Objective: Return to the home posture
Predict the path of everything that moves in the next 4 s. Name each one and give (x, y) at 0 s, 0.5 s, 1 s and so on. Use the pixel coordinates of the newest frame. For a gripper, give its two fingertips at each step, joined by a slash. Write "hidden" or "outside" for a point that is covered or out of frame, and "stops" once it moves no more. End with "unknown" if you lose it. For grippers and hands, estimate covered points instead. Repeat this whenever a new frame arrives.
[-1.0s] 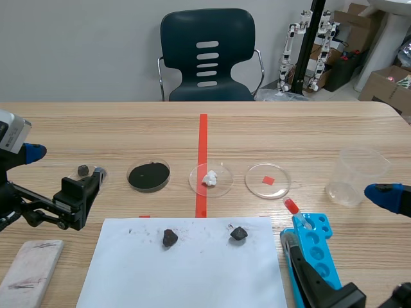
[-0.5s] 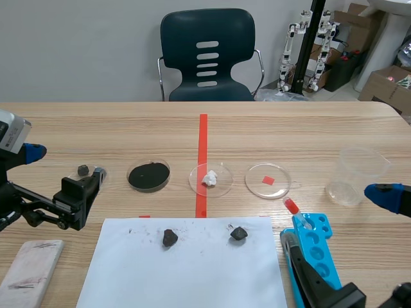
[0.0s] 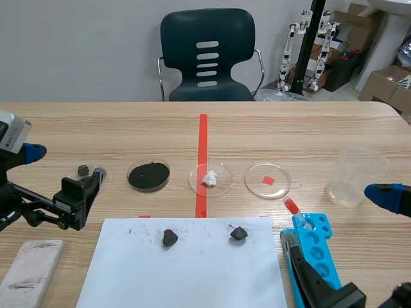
robot's left gripper: (45, 154)/(97, 173) (44, 171)/(97, 196) (41, 186)/(103, 229) (44, 197)/(105, 248) stops

